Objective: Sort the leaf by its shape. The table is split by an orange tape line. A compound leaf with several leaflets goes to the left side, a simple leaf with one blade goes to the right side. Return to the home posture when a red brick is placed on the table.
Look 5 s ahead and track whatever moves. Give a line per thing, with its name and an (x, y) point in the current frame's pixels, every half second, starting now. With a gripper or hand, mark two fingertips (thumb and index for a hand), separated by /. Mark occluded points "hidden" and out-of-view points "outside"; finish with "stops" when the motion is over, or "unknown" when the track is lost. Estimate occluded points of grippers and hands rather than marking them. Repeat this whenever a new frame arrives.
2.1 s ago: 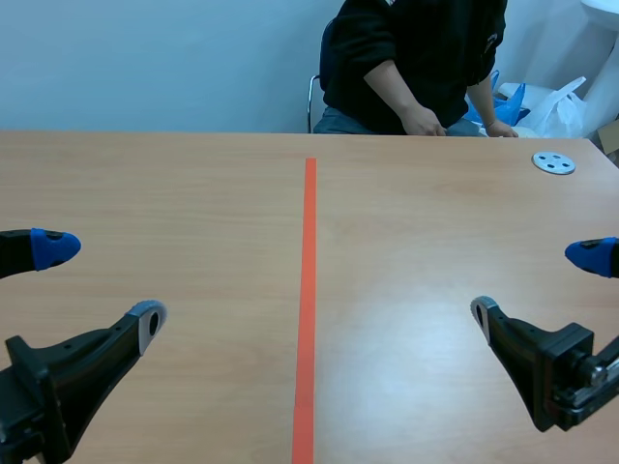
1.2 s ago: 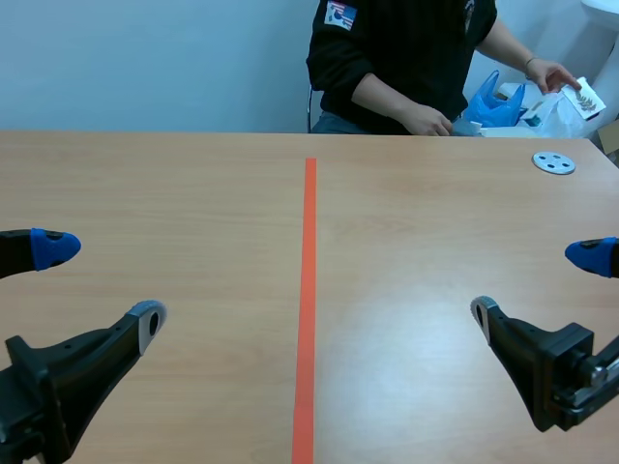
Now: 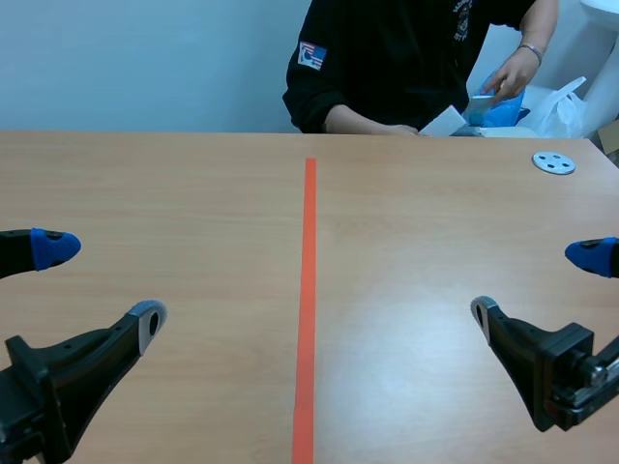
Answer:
white card with slender fern leaf on red base: (442, 127) (382, 123) (318, 219) (305, 251) (306, 260) (307, 262) (307, 262) (307, 262) (306, 261) (327, 248) (441, 212)
hand on the left: (419, 131)/(429, 137) (367, 132)/(367, 143) (333, 224)/(301, 235) (340, 204)/(298, 216) (357, 150)/(313, 164) outside outside outside outside outside outside
robot's right gripper: (481, 310)/(568, 260) (481, 310)/(568, 260) (481, 310)/(568, 260) (481, 310)/(568, 260) (482, 293)/(566, 245) (406, 291)/(471, 253) (321, 285)/(378, 248) (280, 269)/(333, 235) (291, 261)/(315, 244) (302, 253)/(305, 251) (360, 219)/(363, 217)

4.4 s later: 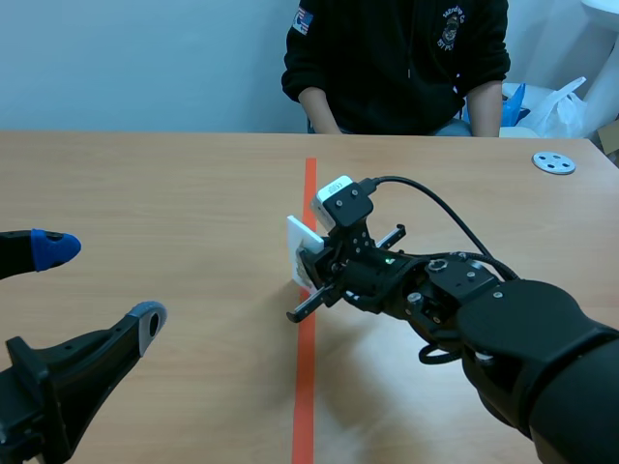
white card with slender fern leaf on red base: (305, 255) (418, 219) (531, 183) (598, 214) (605, 247) (597, 261) stops
robot's right gripper: (301, 254)/(305, 251) (332, 228)/(336, 225) (496, 181)/(500, 180) (599, 206)/(604, 206) (611, 249)/(616, 250) (587, 240)/outside (579, 214)/outside (534, 238)/outside (487, 255)/(593, 212) stops

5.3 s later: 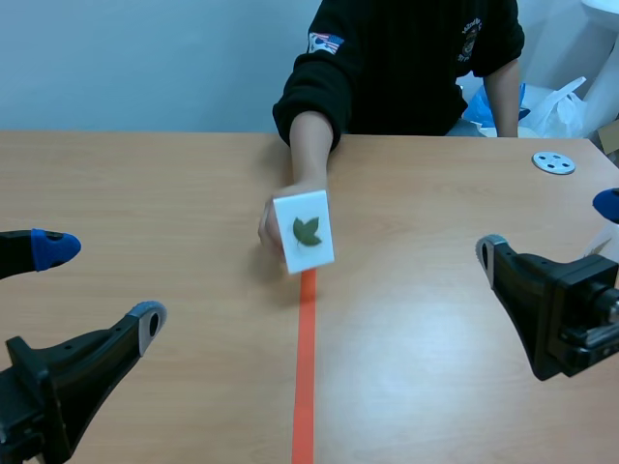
white card with green three-lobed leaf: (304, 231) (303, 336) (303, 369) (303, 369) (303, 369) (303, 369) (303, 369) (302, 367) (303, 351) (238, 260) (85, 201)
hand on the left: (311, 237)/(286, 252) (320, 336)/(279, 343) (326, 360)/(270, 362) outside outside outside outside outside outside (348, 142)/(338, 151) (358, 142)/(348, 152)
robot's left gripper: (69, 248)/(147, 301) (69, 248)/(147, 301) (71, 257)/(148, 311) (83, 276)/(155, 339) (124, 305)/(181, 377) (196, 322)/(238, 391) (273, 326)/(314, 396) (288, 344)/(306, 373) (297, 358)/(298, 358) (250, 242)/(250, 243) (65, 172)/(66, 172)

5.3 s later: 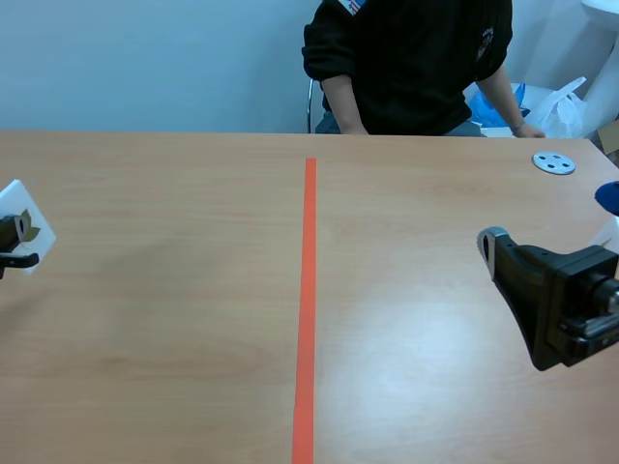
white card with green three-lobed leaf: (15, 226) (1, 261) (25, 276) stops
white card with broad curved fern leaf: hidden (605, 143) (588, 139) (427, 138) (417, 136) (372, 217) (318, 318) (292, 382) stops
hand on the left: outside (364, 138)/(360, 148) (367, 137)/(366, 147) (389, 134)/(381, 140) (399, 132)/(392, 139) (374, 212)/(352, 216) (339, 312)/(298, 312) (329, 364)/(263, 366) (353, 266)/(274, 277) (360, 157)/(318, 173) outside
hand on the right: (523, 140)/(545, 138) (562, 136)/(586, 137) (547, 130)/(573, 135) (442, 136)/(451, 142) (429, 133)/(436, 140) outside outside outside outside outside outside
robot's left gripper: (8, 219)/(8, 219) outside outside/(21, 257) outside/(73, 219) (109, 214)/(174, 258) (125, 248)/(195, 292) stops
robot's right gripper: (488, 243)/(596, 202) (488, 243)/(596, 202) (488, 243)/(596, 202) (488, 243)/(596, 202) (488, 243)/(596, 202) (488, 247)/(595, 206) (488, 247)/(595, 206) (488, 247)/(595, 206) (479, 262)/(579, 209) (421, 324)/(488, 267) (329, 401)/(377, 320)

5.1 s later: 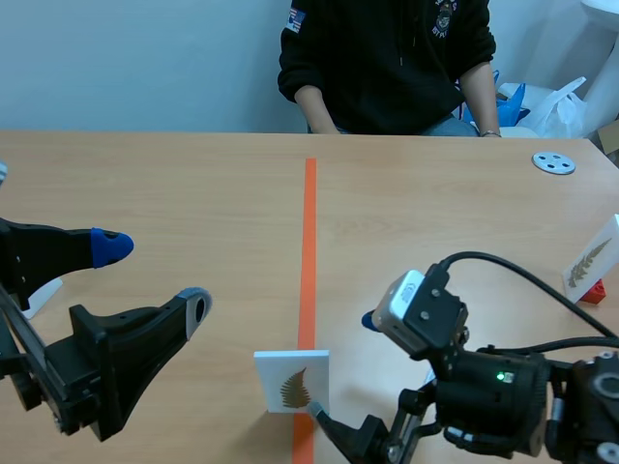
white card with broad curved fern leaf: (293, 382) (293, 382) (290, 384) (373, 319) (478, 236) (545, 222) (575, 252) (588, 275) (591, 283) stops
hand on the right: outside outside outside outside (523, 124)/(528, 129) (501, 131)/(509, 135) (480, 122)/(487, 126) (494, 130)/(508, 130) (486, 140)/(504, 140) (455, 138)/(468, 140) (424, 135)/(433, 141)
robot's right gripper: (316, 411)/(364, 331) (275, 435)/(309, 368) (291, 404)/(296, 394) (309, 327)/(313, 322) (441, 246)/(444, 243) (541, 221)/(546, 220) (556, 260)/(561, 261) (576, 284)/(581, 285) (565, 282)/(597, 288) (554, 231)/outside (590, 187)/outside

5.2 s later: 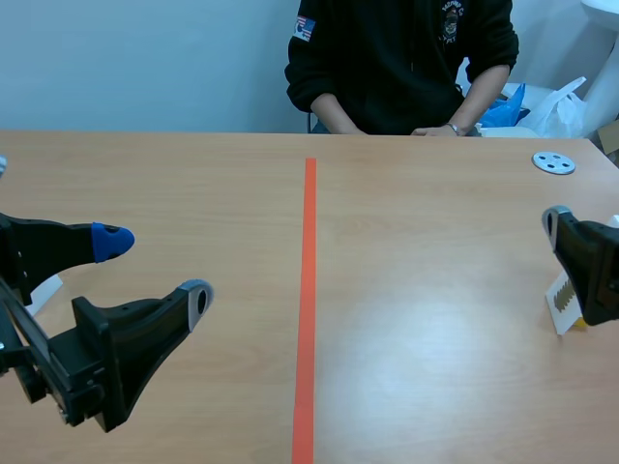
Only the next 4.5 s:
white card with brown maple leaf: hidden hidden (391, 92) (357, 182) (322, 272) (302, 326) stops
hand on the left: outside outside (385, 104)/(380, 115) (362, 192)/(340, 200) (339, 279)/(299, 285) (339, 289)/(268, 300) outside outside outside outside
hand on the right: (411, 134)/(419, 141) (450, 136)/(458, 144) (489, 138)/(497, 147) outside outside outside outside outside outside outside
robot's left gripper: (125, 240)/(195, 280) (125, 240)/(195, 280) (125, 240)/(195, 280) (125, 240)/(195, 280) (125, 240)/(195, 281) (128, 247)/(198, 303) (175, 271)/(231, 324) (232, 283)/(278, 338) (278, 300)/(323, 355) (295, 319)/(303, 328)
robot's right gripper: (554, 219)/outside (435, 270)/(525, 217) (407, 260)/(491, 193) (412, 271)/(494, 208) (412, 271)/(494, 208) (412, 271)/(494, 208) (421, 268)/(505, 204) (426, 269)/(511, 204) (429, 263)/(517, 201) (429, 262)/(517, 200)

